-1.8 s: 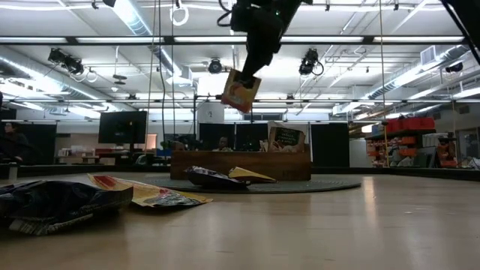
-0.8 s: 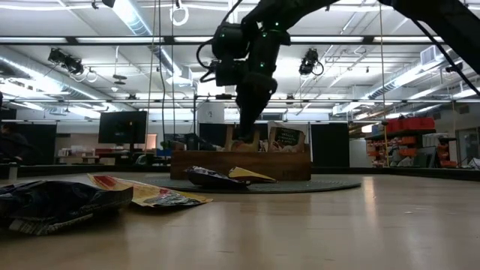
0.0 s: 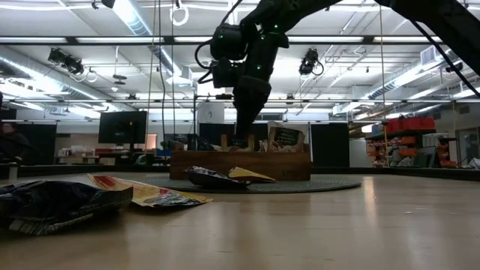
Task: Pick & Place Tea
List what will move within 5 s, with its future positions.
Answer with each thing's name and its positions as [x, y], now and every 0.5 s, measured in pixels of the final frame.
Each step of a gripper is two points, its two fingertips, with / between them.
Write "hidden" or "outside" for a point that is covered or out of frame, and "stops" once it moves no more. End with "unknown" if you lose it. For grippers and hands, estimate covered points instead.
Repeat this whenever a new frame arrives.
yellow tea packet: [251, 176] [251, 176] [251, 176] [251, 176] [251, 176] [251, 176] [251, 176] [251, 176] [251, 176] [252, 173] [238, 140]
robot's right gripper: [238, 136]/[238, 136] [237, 100]/[237, 104] [235, 78]/[232, 81] [243, 64]/[239, 64] [244, 82]/[243, 81] [255, 139]/[254, 135] [258, 164]/[256, 151] [256, 176]/[254, 164] [255, 181]/[253, 171] [255, 177]/[255, 175] [245, 142]/[245, 142]

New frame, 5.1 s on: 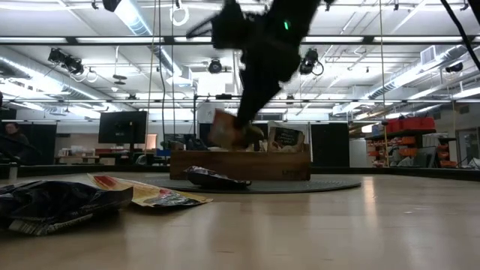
yellow tea packet: [234, 132] [204, 30] [199, 2] [197, 1] [195, 0] hidden hidden hidden hidden hidden hidden
robot's right gripper: [239, 128]/[239, 128] [212, 22]/[212, 22] outside outside outside outside outside outside outside outside outside

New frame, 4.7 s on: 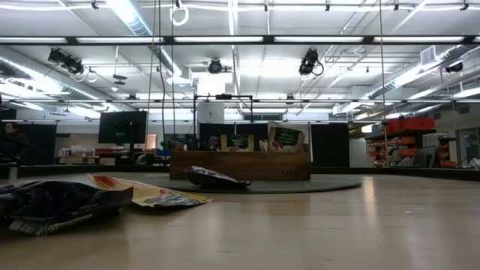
yellow tea packet: hidden hidden hidden hidden [240, 40] [245, 103] [242, 124] [245, 132] [248, 140] [249, 146] [249, 151]
robot's right gripper: outside outside outside outside [249, 36]/[249, 36] [253, 95]/[253, 95] [249, 113]/[249, 113] [245, 124]/[245, 124] [255, 139]/[255, 139] [248, 140]/[247, 140] [250, 126]/[249, 126]

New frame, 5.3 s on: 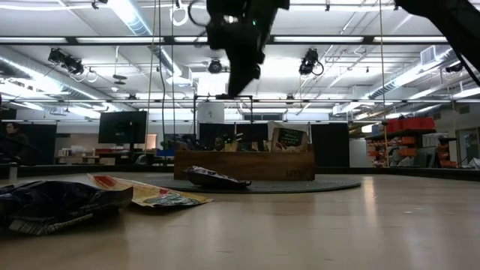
yellow and red tea packet: [149, 192] [149, 192] [149, 192] [149, 192] [149, 192] [149, 192] [149, 192] [150, 193] [153, 195] [154, 194] [231, 102]
robot's left gripper: outside outside outside [150, 21]/[150, 4] [153, 74]/[160, 56] [122, 125]/[134, 101] [100, 165]/[117, 144] [101, 192]/[122, 169] [114, 204]/[149, 166] [136, 191]/[139, 188] [218, 105]/[218, 105]
robot's right gripper: [231, 95]/[232, 98] [193, 38]/[193, 38] outside outside outside outside outside outside outside outside outside

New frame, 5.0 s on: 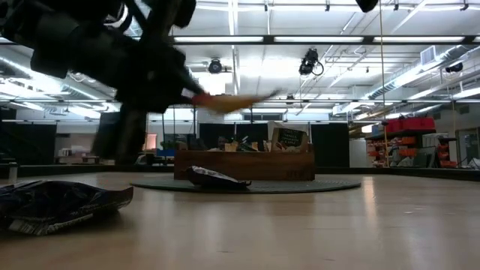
yellow and red tea packet: [231, 102] [269, 42] [274, 32] [271, 35] [268, 37] [267, 28] [278, 21] [271, 24] [250, 52] [240, 87] [246, 119]
robot's left gripper: [218, 105]/[218, 105] [258, 40]/[258, 40] [253, 39]/[253, 39] [253, 45]/[253, 45] [252, 46]/[252, 46] [252, 45]/[252, 44] [233, 16]/[233, 10] [197, 8]/[197, 2] [168, 16]/[168, 11] [162, 20]/[162, 15] [161, 21]/[162, 17]
robot's right gripper: outside outside outside/[304, 20] [283, 20]/[287, 39] [276, 27]/[279, 43] [279, 32]/[279, 33] [294, 17]/[294, 17] [286, 19]/[286, 19] [259, 39]/[259, 39] [252, 79]/[252, 79] [254, 108]/[254, 108]

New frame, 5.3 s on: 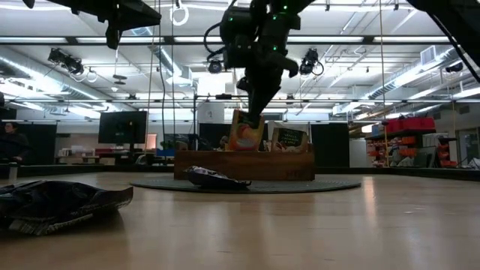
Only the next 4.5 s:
yellow and red tea packet: [246, 133] [249, 146] [249, 152] stops
robot's left gripper: [161, 23]/[162, 18] [160, 26]/[161, 21] [160, 26]/[161, 22] [160, 26]/[161, 22] [160, 31]/[161, 26] [164, 39]/[165, 35] [171, 70]/[173, 66] [178, 99]/[184, 90] [182, 140]/[194, 126] [198, 160]/[209, 147]
robot's right gripper: [253, 120]/[253, 120] [252, 137]/[252, 137] [252, 140]/[251, 140] [247, 120]/[245, 123] [221, 64]/[221, 65] [237, 26]/[237, 26] [274, 31]/[274, 31] [284, 33]/[284, 33] [286, 37]/[286, 37] [288, 41]/[288, 41]

